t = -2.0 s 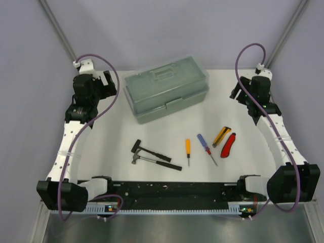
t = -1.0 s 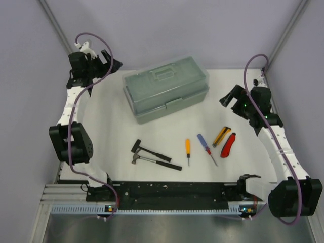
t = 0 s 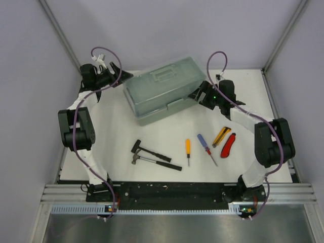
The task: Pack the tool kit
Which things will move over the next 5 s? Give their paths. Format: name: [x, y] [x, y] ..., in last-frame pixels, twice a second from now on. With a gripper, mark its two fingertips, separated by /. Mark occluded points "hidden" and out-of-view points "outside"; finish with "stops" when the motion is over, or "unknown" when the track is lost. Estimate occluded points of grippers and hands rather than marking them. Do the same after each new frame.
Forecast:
green toolbox with clear lid: [165, 90] [163, 87] [164, 87] [164, 87] [164, 87] [164, 87] [163, 86] [162, 85] [161, 84] [159, 84] [158, 84]
robot's left gripper: [128, 79]/[133, 75] [129, 89]/[136, 85] [132, 92]/[140, 88] [116, 68]/[129, 63] [134, 82]/[142, 77] [139, 89]/[146, 83] [139, 90]/[146, 84] [139, 90]/[148, 85] [139, 89]/[149, 85] [138, 84]/[148, 79] [141, 74]/[149, 69]
robot's right gripper: [188, 96]/[199, 102] [183, 88]/[194, 94] [188, 91]/[199, 97] [191, 88]/[197, 96] [188, 90]/[190, 100] [183, 86]/[184, 94] [182, 89]/[183, 94] [182, 87]/[184, 92] [181, 85]/[185, 93] [179, 87]/[180, 94] [178, 85]/[177, 93]

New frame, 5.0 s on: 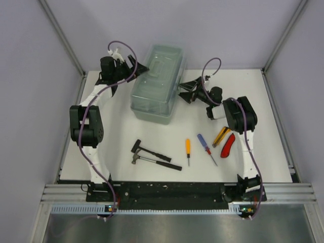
robot's right gripper: [178, 85]/[177, 93] [178, 84]/[177, 91] [177, 86]/[177, 91] [176, 86]/[177, 91] [177, 86]/[178, 91] [177, 83]/[180, 92] [177, 81]/[177, 88] [177, 84]/[177, 88] [176, 83]/[178, 88] [177, 83]/[179, 87] [176, 79]/[178, 87]

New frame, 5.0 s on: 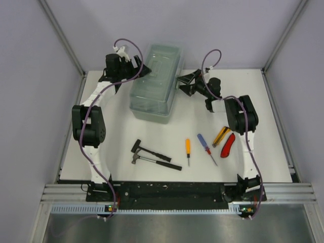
robot's right gripper: [176, 79]/[177, 87] [175, 82]/[175, 87] [174, 82]/[175, 87] [175, 82]/[176, 87] [174, 79]/[176, 87] [174, 81]/[174, 87] [172, 83]/[173, 88] [173, 83]/[175, 87] [172, 81]/[177, 90] [173, 79]/[172, 88] [171, 84]/[172, 89]

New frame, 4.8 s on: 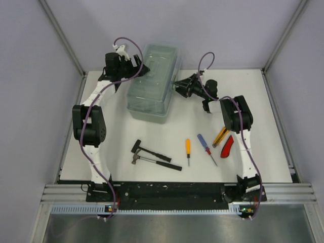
green toolbox with clear lid: [154, 83] [153, 83] [153, 83] [153, 83] [153, 83] [152, 83] [151, 83] [151, 83] [155, 84] [160, 86] [163, 90]
robot's left gripper: [141, 75]/[152, 72] [140, 75]/[151, 72] [140, 75]/[151, 72] [140, 75]/[151, 72] [140, 75]/[151, 72] [139, 75]/[151, 72] [139, 74]/[150, 72] [139, 74]/[150, 72] [141, 74]/[151, 71] [146, 75]/[156, 72] [147, 79]/[159, 76]
robot's right gripper: [172, 84]/[172, 89] [171, 84]/[172, 89] [171, 84]/[173, 88] [170, 82]/[171, 90] [171, 83]/[171, 90] [169, 86]/[170, 90] [169, 85]/[172, 90] [170, 85]/[173, 90] [174, 86]/[174, 92] [176, 97]/[176, 108] [182, 93]/[189, 104]

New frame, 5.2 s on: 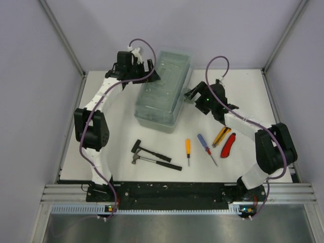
green toolbox with clear lid: [164, 91] [164, 92] [169, 93] [175, 93] [181, 94] [180, 94] [179, 94] stops
robot's left gripper: [147, 81]/[160, 79] [144, 88]/[155, 84] [154, 95]/[161, 91] [161, 98]/[168, 95] [161, 99]/[168, 95] [161, 98]/[168, 94] [159, 98]/[167, 93] [156, 90]/[166, 85] [155, 85]/[163, 81] [159, 76]/[167, 73] [168, 80]/[175, 77]
robot's right gripper: [185, 95]/[196, 105] [174, 69]/[186, 74] [163, 77]/[170, 79] [162, 77]/[170, 79] [167, 78]/[175, 78] [163, 78]/[173, 79] [162, 73]/[168, 77] [163, 71]/[166, 75] stops

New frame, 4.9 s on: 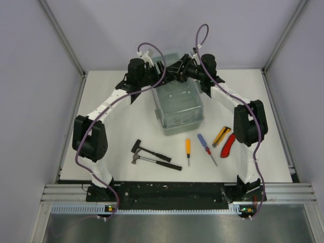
green toolbox with clear lid: [178, 93] [178, 93] [176, 91] [172, 89] [169, 87] [165, 85] [159, 85] stops
robot's left gripper: [167, 81]/[175, 77] [170, 80]/[172, 79] [172, 73]/[172, 73] [159, 67]/[160, 67] [154, 65]/[154, 65] [136, 65]/[136, 65] [122, 78]/[123, 75] [121, 85]/[124, 80] [121, 96]/[123, 94] [115, 105]/[116, 103] [106, 91]/[111, 86]
robot's right gripper: [164, 71]/[166, 75] [177, 71]/[181, 76] [192, 77]/[199, 82] [200, 93]/[209, 98] [190, 103]/[197, 105] [193, 105]/[194, 105] [197, 104]/[198, 104] [199, 104]/[200, 104] [201, 103]/[202, 104] [202, 103]/[203, 103] [199, 88]/[207, 91]

